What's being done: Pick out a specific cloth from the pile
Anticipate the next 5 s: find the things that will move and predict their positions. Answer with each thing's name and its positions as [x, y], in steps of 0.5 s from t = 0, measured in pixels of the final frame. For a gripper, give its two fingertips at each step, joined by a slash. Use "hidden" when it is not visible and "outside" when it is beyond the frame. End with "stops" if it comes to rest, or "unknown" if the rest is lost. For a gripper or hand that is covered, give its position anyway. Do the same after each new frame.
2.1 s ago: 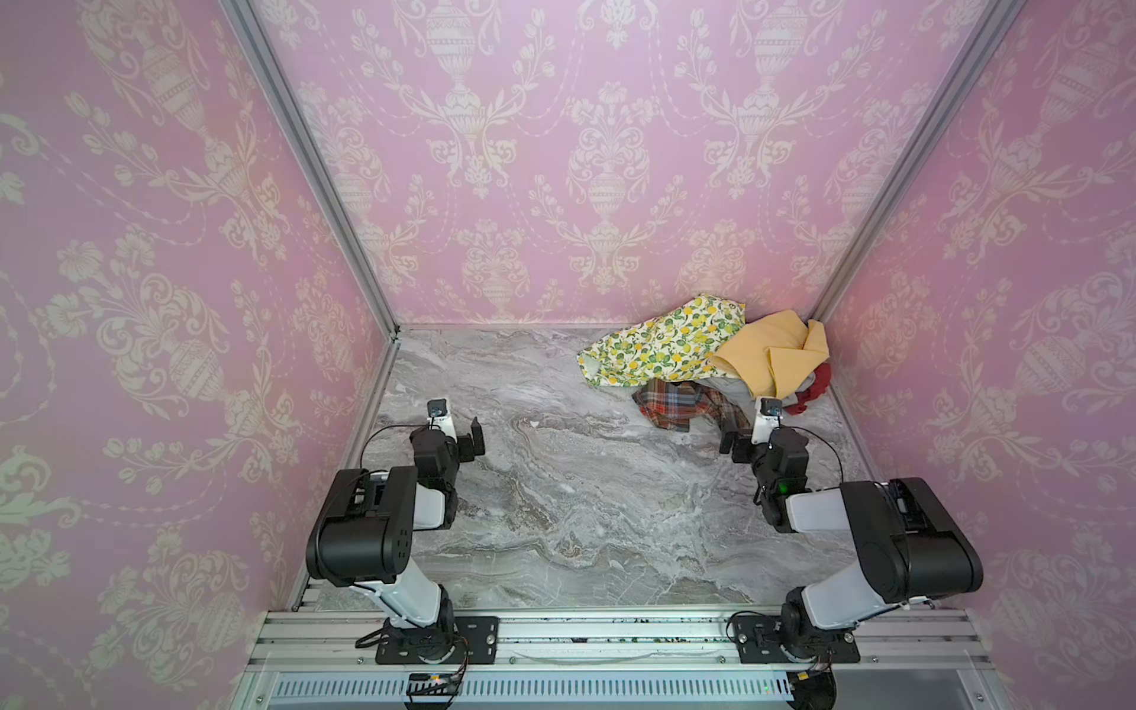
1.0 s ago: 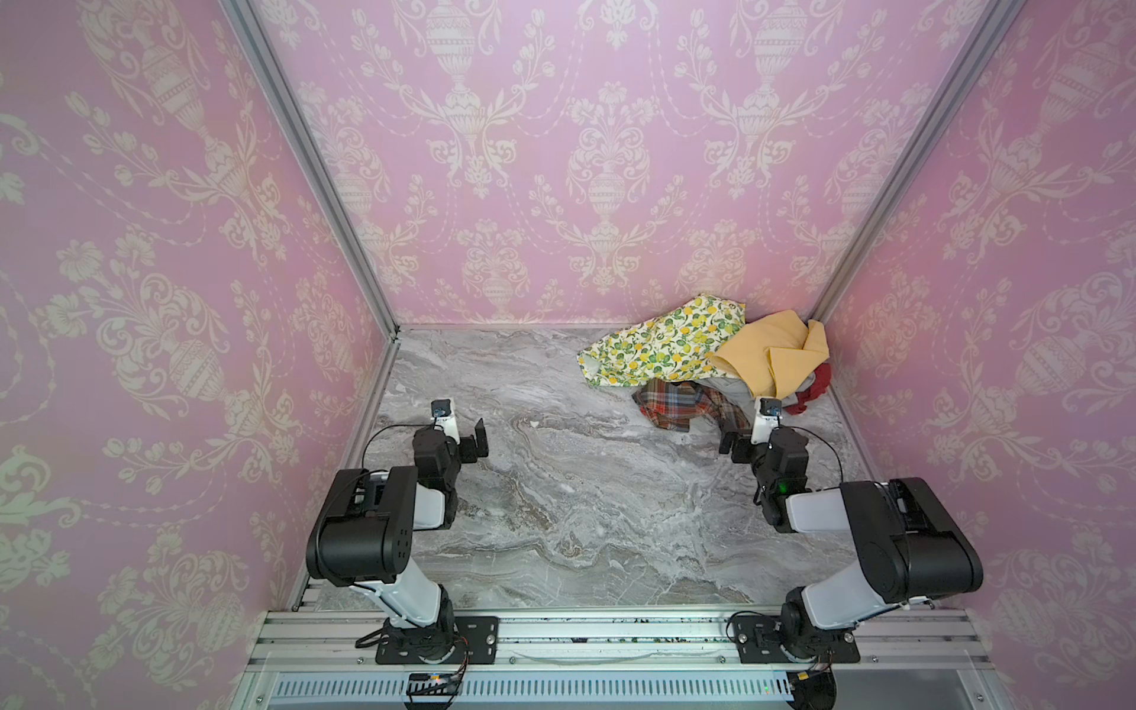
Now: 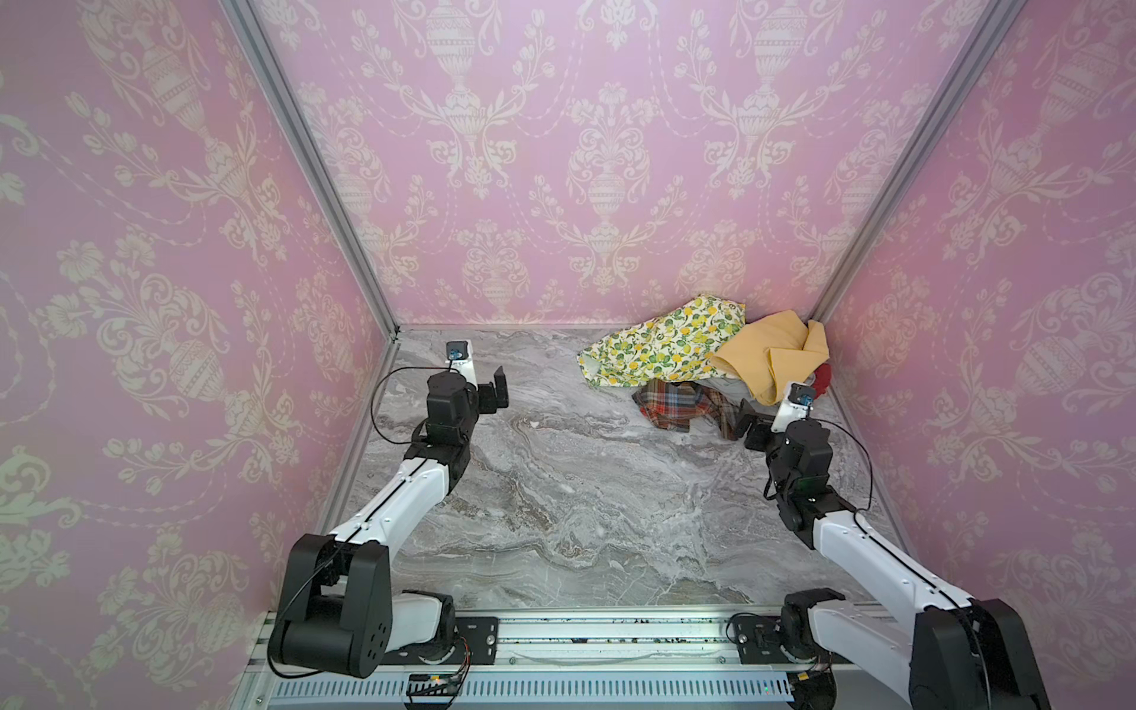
plaid cloth: [689, 405] [689, 405] [687, 404] [684, 403] [679, 400] [689, 391] [706, 359] [699, 325] [690, 328] [682, 332] [676, 340]
lemon print cloth: [666, 346] [666, 346] [666, 346] [666, 346] [666, 345] [664, 341] [653, 335] [630, 337] stops
mustard yellow cloth: [774, 353] [774, 353] [774, 353] [774, 353] [777, 349] [784, 347] [801, 353] [806, 364] stops
dark red cloth: [809, 385] [809, 385] [809, 385] [809, 385] [809, 385] [803, 387] [772, 396] [767, 405] [751, 394] [735, 383] [726, 376]
robot's left gripper: [456, 371]/[502, 370] [545, 383]/[586, 401] [578, 411]/[614, 437] [580, 412]/[615, 439] [580, 412]/[615, 440] [580, 412]/[615, 440] [580, 413]/[615, 441] [580, 413]/[615, 441] [579, 411]/[615, 439] [580, 378]/[621, 399] [605, 336]/[645, 358]
robot's right gripper: [743, 399]/[789, 407] [728, 406]/[766, 414] [708, 415]/[743, 425] [694, 410]/[731, 424] [699, 406]/[717, 413] [711, 383]/[713, 384] [725, 337]/[726, 337] [734, 292]/[735, 293] [736, 243]/[737, 244] [710, 245]/[712, 246] [681, 281]/[682, 282]

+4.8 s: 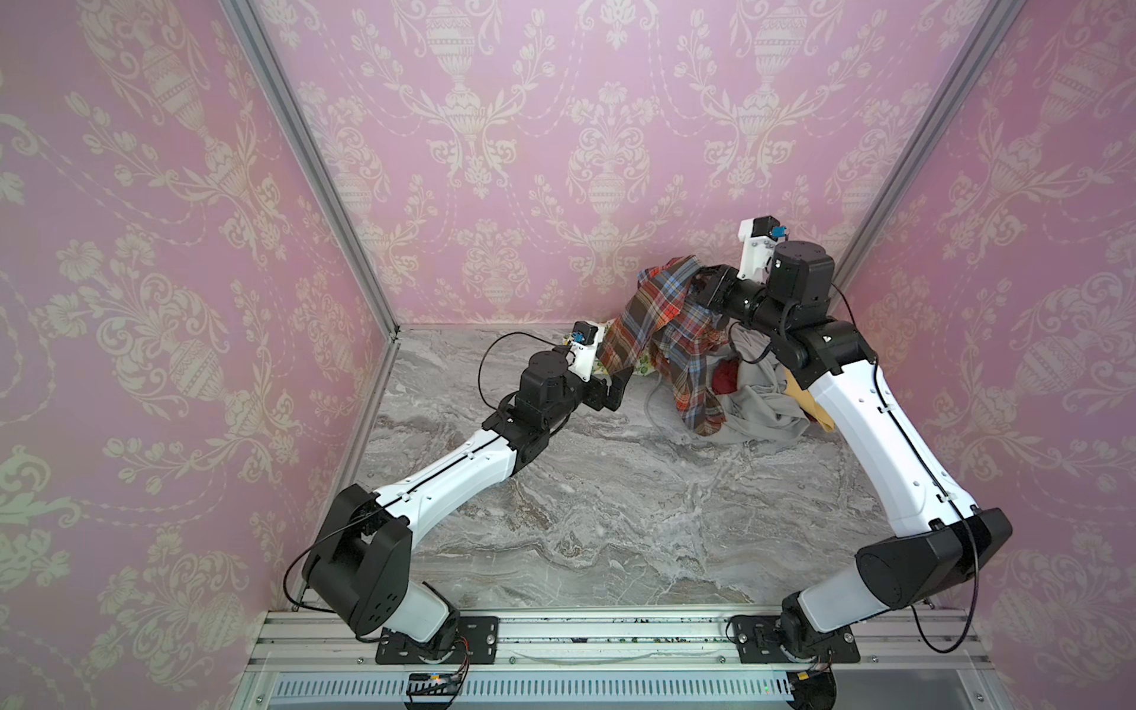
plaid cloth: [676, 334] [676, 350] [685, 348] [688, 352] [677, 340] [621, 345] [554, 355] [458, 360] [506, 376] [521, 406] [530, 423]
robot's left gripper: [591, 349]/[632, 369] [633, 334]/[669, 358] [667, 344]/[699, 369] [682, 341]/[684, 343] [665, 319]/[668, 320] [609, 283]/[612, 284] [501, 287]/[504, 287] [400, 305]/[404, 304] [479, 320]/[483, 320] [486, 399]/[489, 398] [490, 446]/[493, 445]
robot's right gripper: [691, 272]/[692, 272] [672, 285]/[673, 285] [678, 281]/[679, 282] [682, 292]/[683, 293] [695, 324]/[716, 331] [677, 343]/[713, 343] [644, 365]/[678, 357] [608, 373]/[641, 362] [614, 364]/[651, 354] [626, 381]/[662, 373] [632, 383]/[668, 376]

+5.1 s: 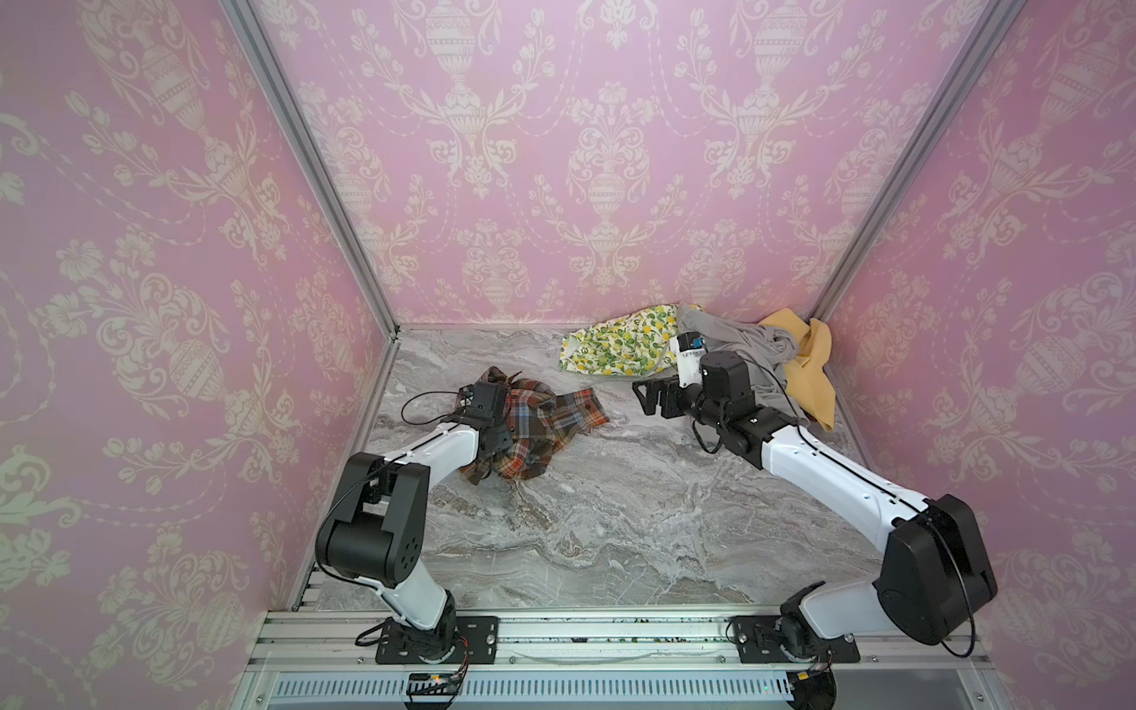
plaid cloth: [529, 422] [506, 417] [477, 415] [463, 402] [451, 387] [447, 383] [444, 383] [442, 385] [439, 389] stops
robot's left gripper: [487, 443]/[490, 441] [462, 442]/[464, 440] [448, 448]/[449, 445] [440, 432]/[441, 429] [434, 419]/[434, 417] [431, 430]/[432, 408] [421, 421]/[433, 380] [417, 412]/[445, 377] [420, 397]/[457, 370] [422, 397]/[465, 382] [428, 424]/[471, 418]
robot's right gripper: [634, 383]/[670, 376] [640, 382]/[677, 377] [638, 383]/[673, 378] [639, 379]/[674, 375] [638, 377]/[672, 372] [640, 375]/[675, 370] [650, 369]/[687, 363] [661, 368]/[700, 361] [669, 377]/[710, 370] [712, 395]/[757, 391] [715, 437]/[759, 433]

